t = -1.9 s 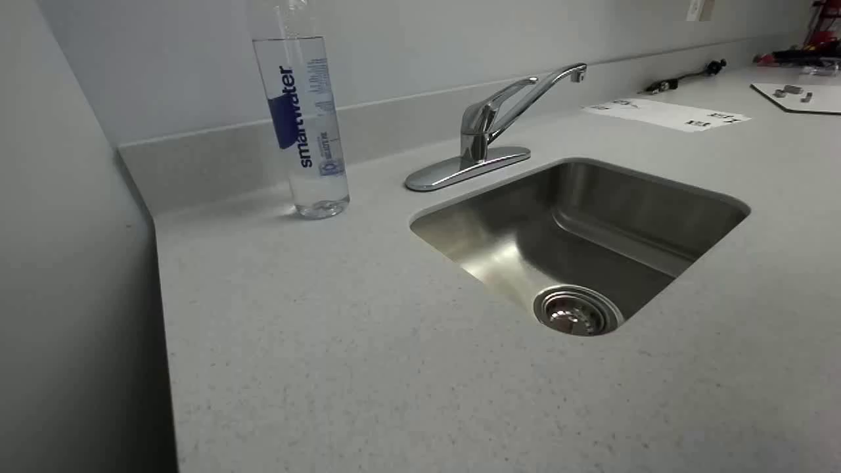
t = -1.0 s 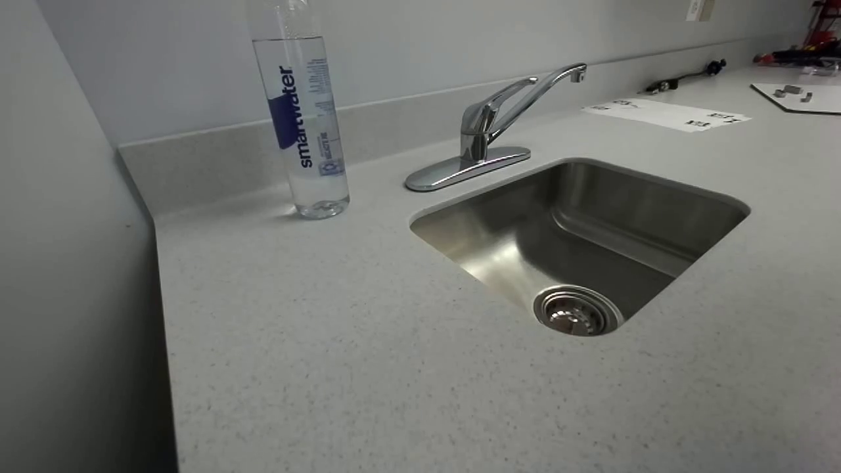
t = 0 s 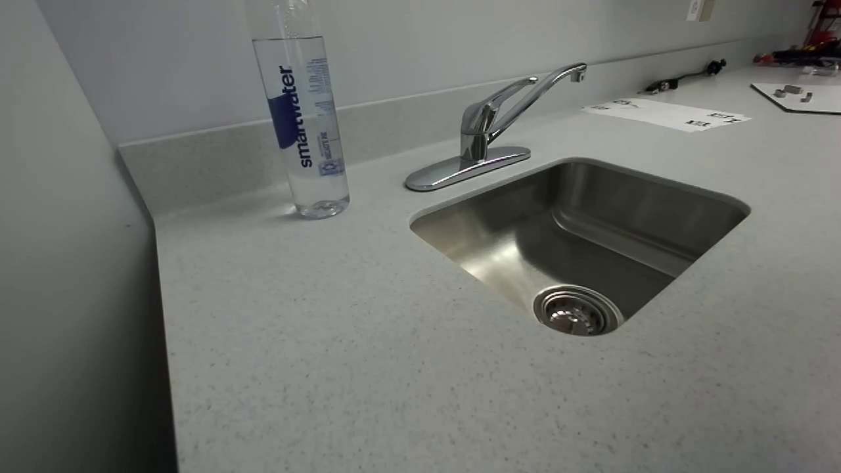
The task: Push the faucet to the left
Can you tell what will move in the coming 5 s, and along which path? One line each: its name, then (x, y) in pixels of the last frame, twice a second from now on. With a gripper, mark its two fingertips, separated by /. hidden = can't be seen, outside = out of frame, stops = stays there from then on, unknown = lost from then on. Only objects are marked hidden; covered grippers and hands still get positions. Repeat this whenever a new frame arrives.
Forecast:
gripper: outside outside outside outside outside outside outside outside outside outside (600, 28)/(565, 31)

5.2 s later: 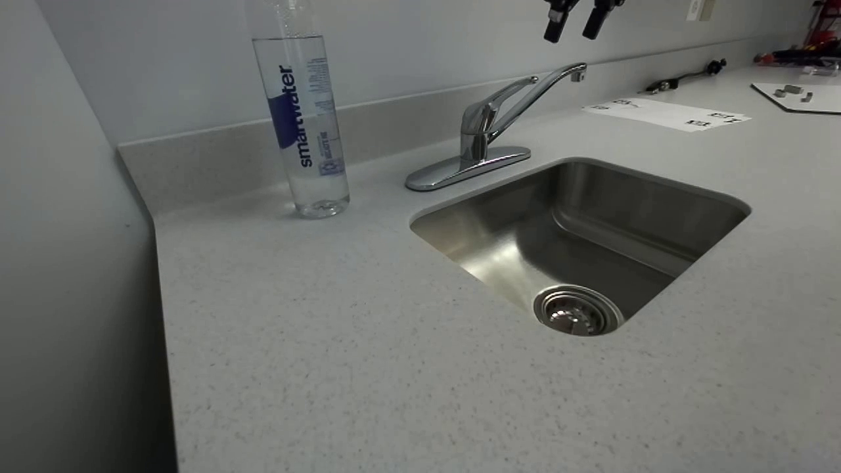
chrome faucet spout: (537, 96) (537, 96) (537, 96) (537, 96) (539, 96) (546, 96) (556, 97) stops
gripper: (587, 39)/(552, 43) (570, 51)/(533, 57) (569, 58)/(533, 65) (570, 72)/(534, 81) (584, 73)/(550, 83) (603, 64)/(573, 74) (628, 65)/(606, 77) (648, 92)/(629, 106) (630, 123)/(617, 142) (637, 112)/(626, 130) (661, 65)/(648, 78)

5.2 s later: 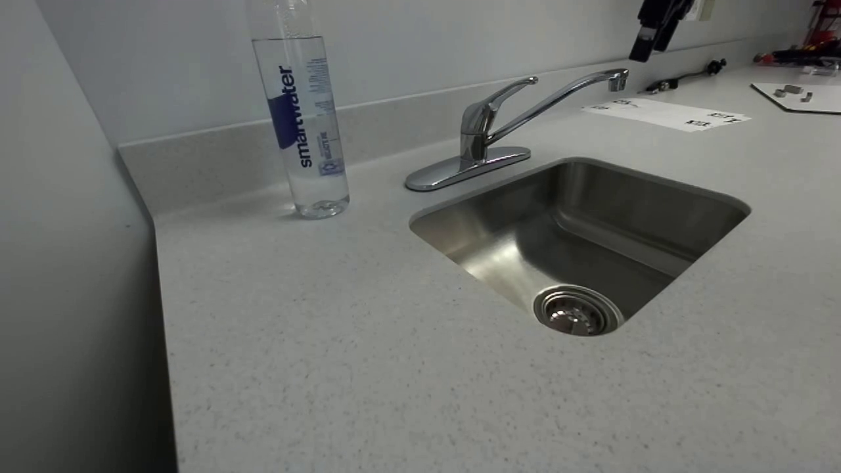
chrome faucet spout: (559, 97) (559, 97) (559, 97) (559, 97) (559, 98) (561, 99) (561, 102) (558, 103) (548, 106) (539, 107) (529, 110)
gripper: (656, 52)/(638, 62) (626, 45)/(598, 53) (598, 72)/(579, 77) (583, 90)/(582, 90) (583, 94)/(583, 94) (592, 98)/(592, 98) (599, 96)/(598, 96) (591, 102)/(591, 103) (583, 107)/(583, 107) (572, 113)/(572, 113) (563, 114)/(563, 114)

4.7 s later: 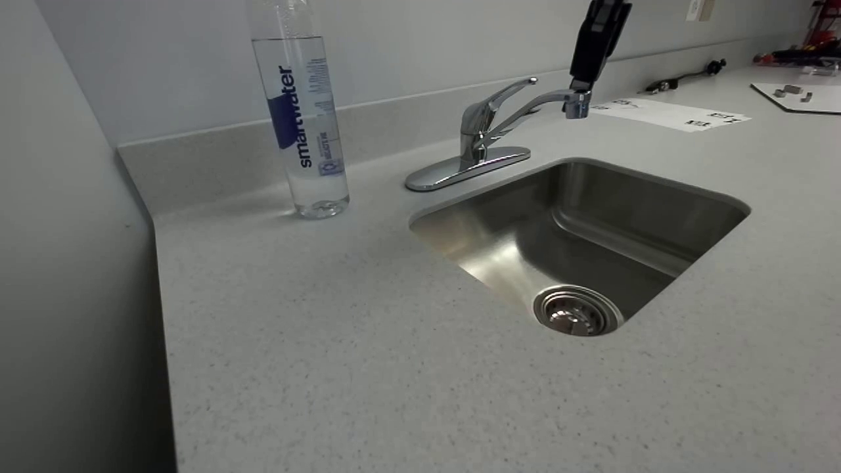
chrome faucet spout: (536, 108) (524, 111) (501, 114) (480, 116) (463, 116) (448, 115) (429, 114) (420, 113) stops
gripper: (571, 113)/(571, 113) (555, 115)/(555, 115) (527, 118)/(526, 118) (494, 129)/(493, 129) (470, 130)/(470, 130) (453, 129)/(453, 129) (420, 128)/(420, 128) (408, 130)/(408, 130) (440, 159)/(440, 160) (487, 178)/(487, 179) (514, 172)/(514, 172)

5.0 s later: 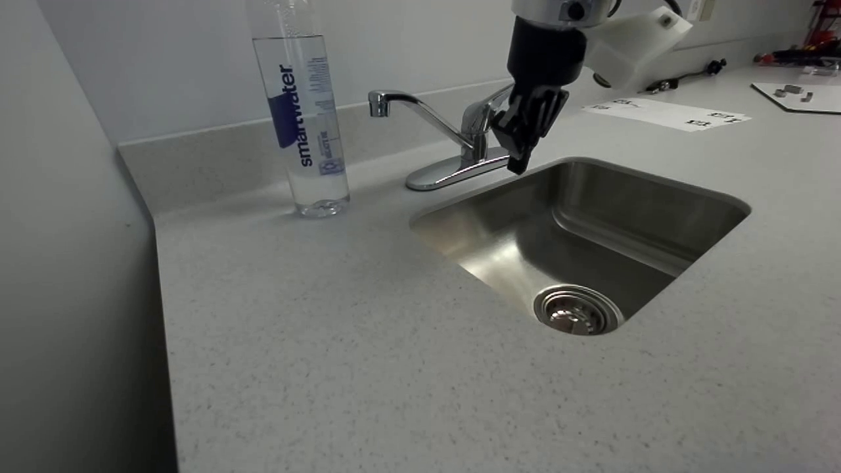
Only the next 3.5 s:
gripper: (514, 172)/(514, 172) (534, 138)/(534, 138) (561, 92)/(560, 92) (583, 52)/(569, 53) (618, 16)/(586, 9) outside outside outside

